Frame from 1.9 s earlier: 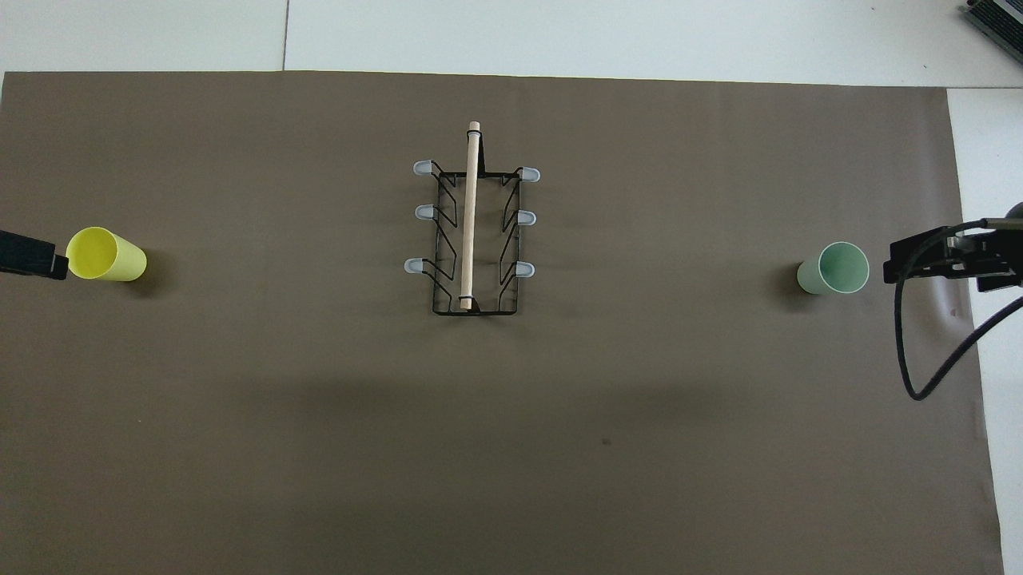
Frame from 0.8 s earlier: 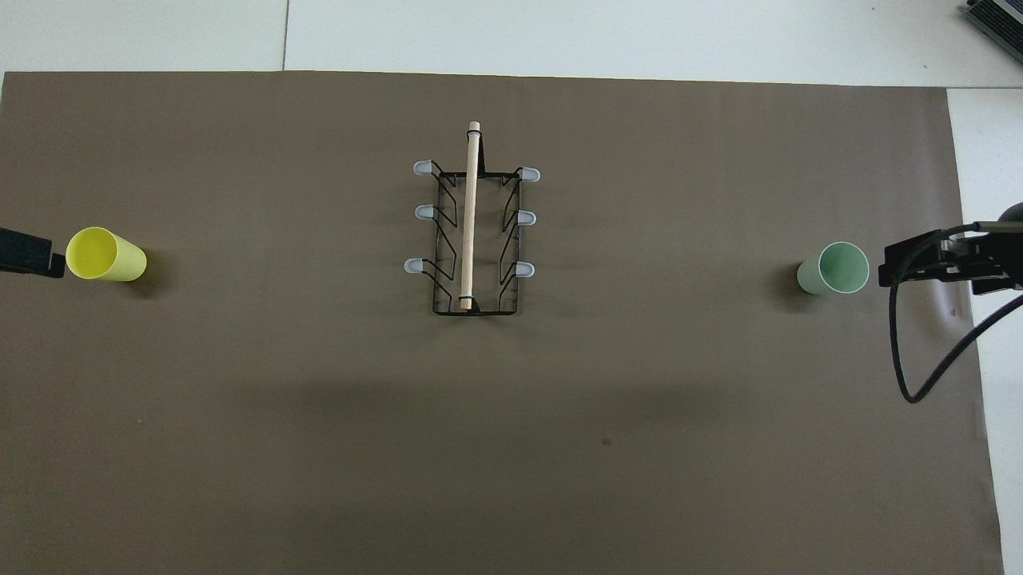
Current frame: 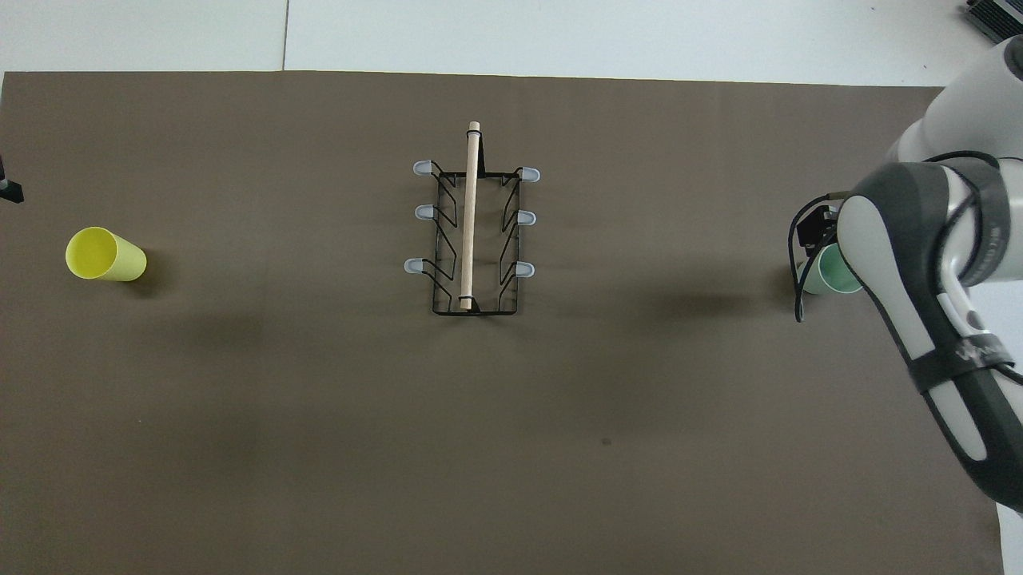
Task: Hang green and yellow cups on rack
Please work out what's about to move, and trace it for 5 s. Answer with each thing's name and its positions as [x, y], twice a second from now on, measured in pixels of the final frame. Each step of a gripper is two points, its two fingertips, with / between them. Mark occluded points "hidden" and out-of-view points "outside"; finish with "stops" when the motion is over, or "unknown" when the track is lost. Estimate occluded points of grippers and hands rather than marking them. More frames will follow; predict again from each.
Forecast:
green cup: [834, 268] [834, 268] [834, 268] [834, 268] [835, 268] [841, 268] [846, 268] hidden hidden [729, 249] [662, 206]
robot's left gripper: [11, 194]/outside [6, 185]/outside [19, 194]/outside [27, 204]/[6, 262] [41, 223]/[35, 280] [39, 243]/[51, 298] [46, 255]/[68, 306] [77, 255]/[103, 303] [92, 240]/[123, 283] [98, 237]/[130, 278] [107, 233]/[140, 273]
robot's right gripper: [884, 245]/[813, 248] [834, 222]/[781, 257] [805, 227]/[790, 282] [804, 234]/[807, 290] [815, 242]/[822, 297] [828, 242]/[837, 295] [831, 246]/[835, 285] [825, 244]/[815, 285] [792, 256]/[769, 295] [745, 237]/[714, 271] [668, 196]/[632, 221]

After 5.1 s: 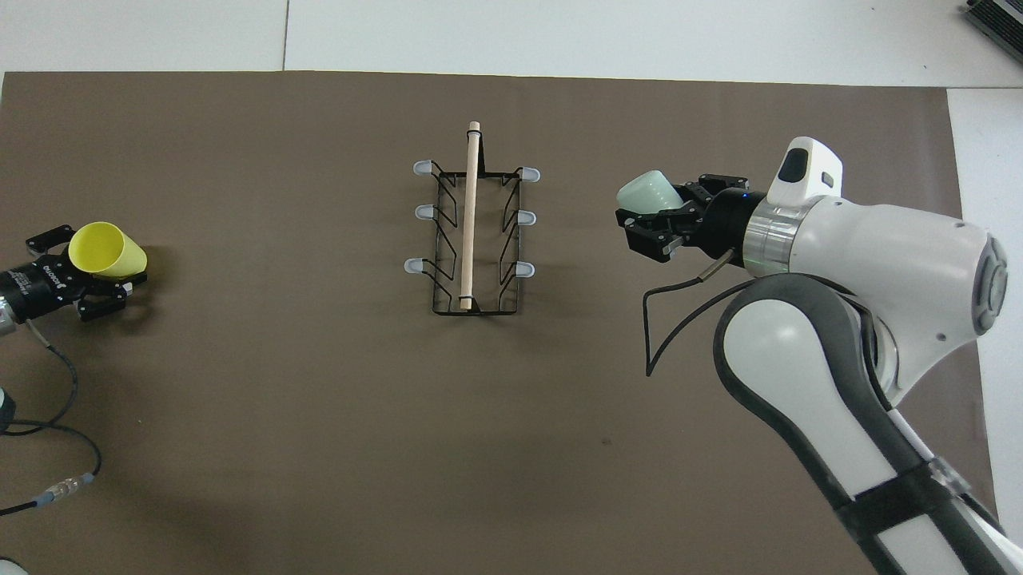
yellow cup: [105, 251] [102, 241] [60, 214] [24, 195] [20, 198] [35, 200] [57, 191] [80, 169] [101, 153] [131, 134] [183, 138]
green cup: [649, 198] [620, 204] [583, 230] [562, 247] [539, 254] [524, 256] [521, 256] [521, 258] [517, 255] stops
robot's left gripper: [109, 231]/[141, 271] [117, 228]/[140, 257] [72, 194]/[99, 228] [30, 176]/[55, 218] [9, 167]/[27, 213] [32, 170]/[30, 217] [67, 158]/[46, 201] [77, 125]/[48, 165] [89, 114]/[54, 152] [117, 87]/[77, 123] [167, 86]/[122, 119]
robot's right gripper: [655, 191]/[619, 215] [624, 193]/[588, 212] [584, 219]/[548, 236] [564, 232]/[529, 257] [547, 228]/[512, 260] [525, 234]/[491, 268] [523, 231]/[489, 265] [524, 235]/[490, 269] [521, 234]/[488, 268] [516, 223]/[482, 259] [514, 223]/[482, 259]

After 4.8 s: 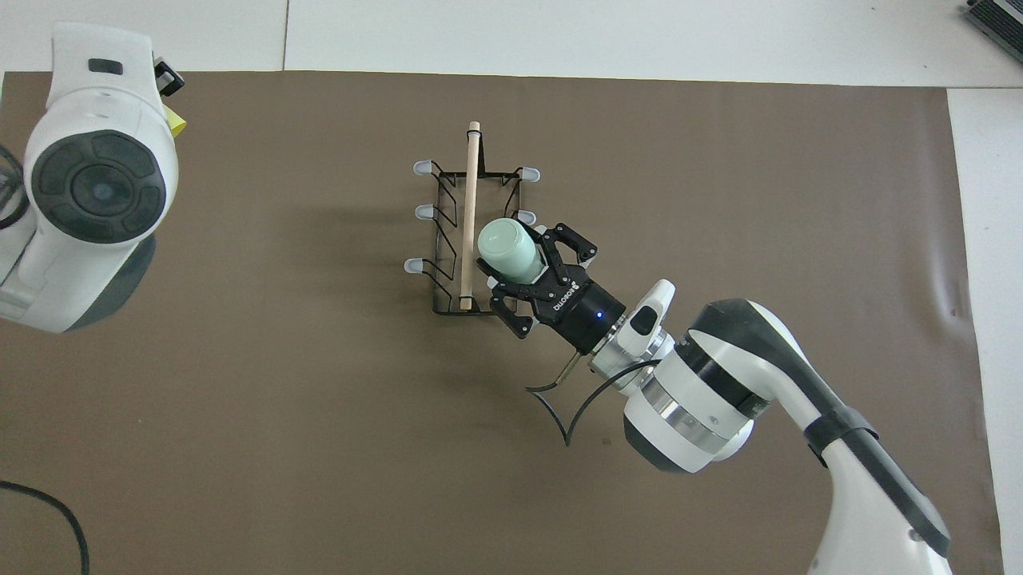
yellow cup: [152, 123] [215, 152] [282, 185] [339, 215] [361, 229] [373, 238] [387, 248] [400, 255] [406, 263] [412, 271] [419, 275]
green cup: [510, 249] [514, 251] [516, 255] [518, 265] [519, 273] stops
robot's left gripper: [138, 83]/[95, 118] [210, 108]/[164, 139] [308, 165]/[262, 191] [363, 190]/[317, 214] [380, 200]/[335, 223] [396, 209]/[353, 231] [404, 220]/[363, 241] [419, 228]/[379, 249] [425, 236]/[386, 257] [429, 242]/[389, 263] [438, 240]/[382, 270]
robot's right gripper: [512, 224]/[479, 260] [516, 223]/[484, 258] [518, 228]/[486, 263] [529, 224]/[485, 274] [575, 201]/[528, 251] [650, 170]/[603, 223] [733, 156]/[698, 217] [786, 177]/[763, 239] [849, 168]/[824, 231] [879, 174]/[832, 227] [868, 217]/[800, 242]

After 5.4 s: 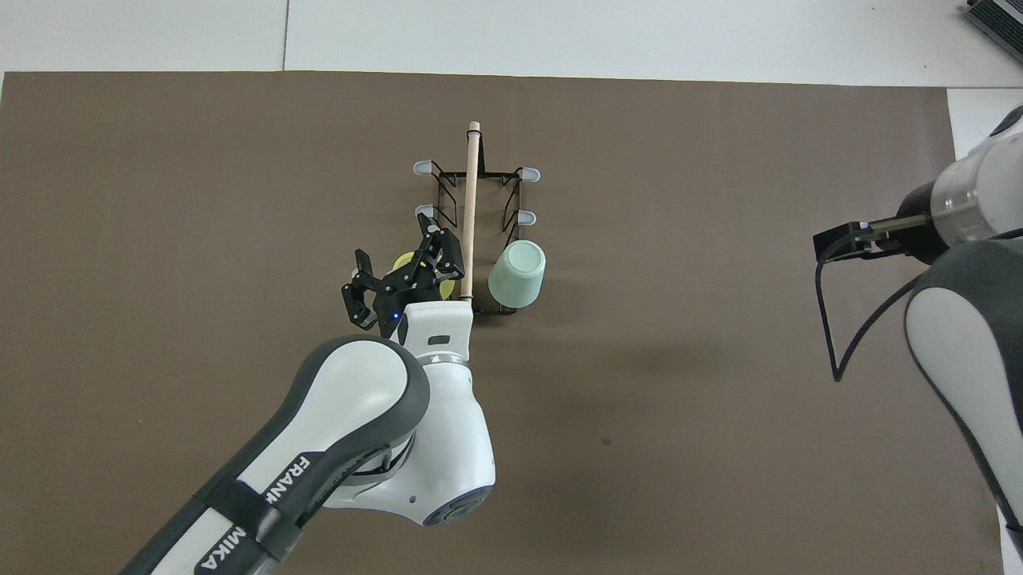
robot's left gripper: [417, 214]/[361, 248] [334, 148]/[280, 186] [254, 91]/[200, 132] [216, 61]/[150, 98] [192, 36]/[117, 69] [167, 15]/[88, 46] [142, 37]/[53, 52] [105, 118]/[10, 116] [98, 223]/[4, 216] [127, 258]/[42, 254] [113, 267]/[26, 263]
robot's right gripper: [909, 247]/[827, 254] [947, 273]/[863, 267] [958, 277]/[873, 270] [976, 300]/[890, 293] [967, 301]/[881, 295] [973, 308]/[886, 302] stops

